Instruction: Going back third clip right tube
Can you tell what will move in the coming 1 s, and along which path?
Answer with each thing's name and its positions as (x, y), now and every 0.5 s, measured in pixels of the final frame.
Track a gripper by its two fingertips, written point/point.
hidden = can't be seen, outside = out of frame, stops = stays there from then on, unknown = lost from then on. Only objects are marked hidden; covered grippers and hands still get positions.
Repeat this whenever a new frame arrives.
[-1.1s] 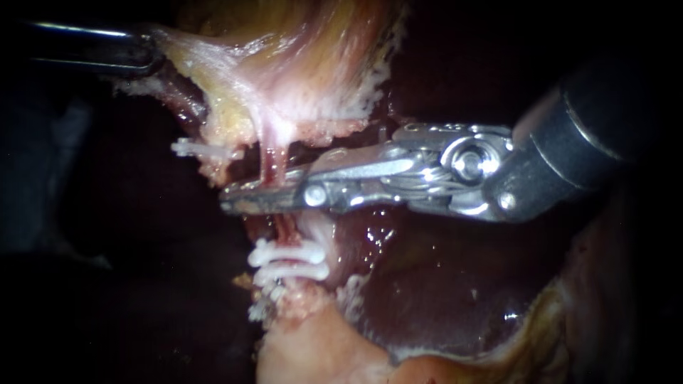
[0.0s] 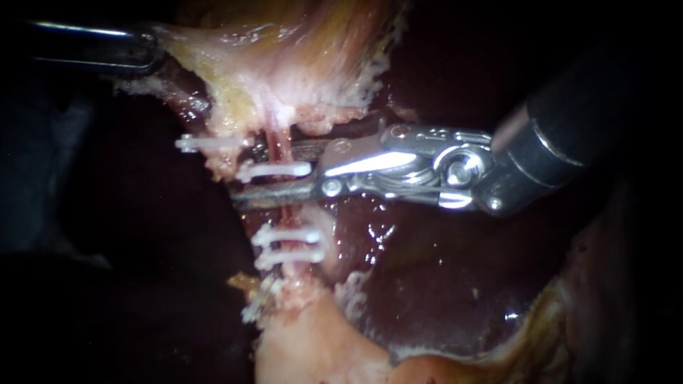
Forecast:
right gripper: (245, 146)/(233, 198) (311, 161)/(302, 227) (374, 179)/(371, 251)

